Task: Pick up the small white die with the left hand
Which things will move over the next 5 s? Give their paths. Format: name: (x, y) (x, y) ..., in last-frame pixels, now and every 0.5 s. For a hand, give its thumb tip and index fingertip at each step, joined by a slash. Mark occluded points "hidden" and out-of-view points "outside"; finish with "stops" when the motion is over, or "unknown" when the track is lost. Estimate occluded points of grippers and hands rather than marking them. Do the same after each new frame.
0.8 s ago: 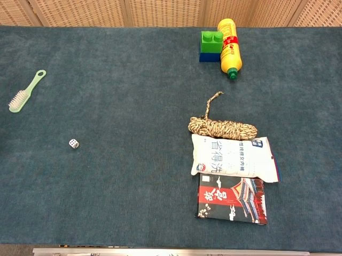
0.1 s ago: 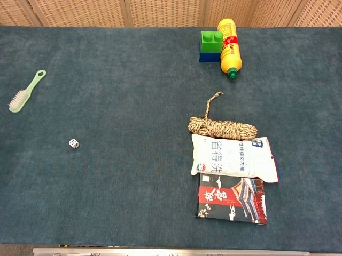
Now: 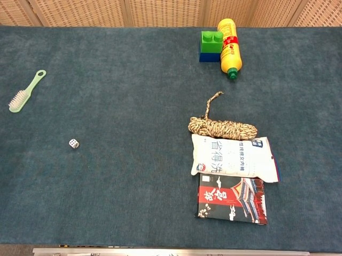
small white die: (74, 143) (74, 143) (74, 143) (74, 143) (74, 143) (74, 143) (75, 142) (78, 140) (80, 138) stops
left robot hand: outside (13, 134)/(41, 140) (30, 142)/(58, 148) (38, 146)/(65, 150) (45, 146)/(71, 149) (44, 147)/(69, 150) (46, 145)/(72, 148) (50, 141)/(75, 144) (53, 138)/(77, 142) (55, 139)/(79, 144) (58, 138)/(81, 142)

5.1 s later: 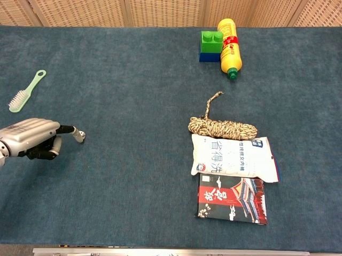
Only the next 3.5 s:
small white die: (81, 135) (83, 130) (83, 128) (83, 128) (83, 128) (81, 126) (80, 125) (78, 125)
left robot hand: (58, 137)/(81, 141) (59, 130)/(82, 134) (63, 127)/(86, 132) (69, 130)/(91, 134) (69, 129)/(90, 133) (64, 127)/(85, 131) (61, 123)/(82, 127) (58, 118)/(80, 122)

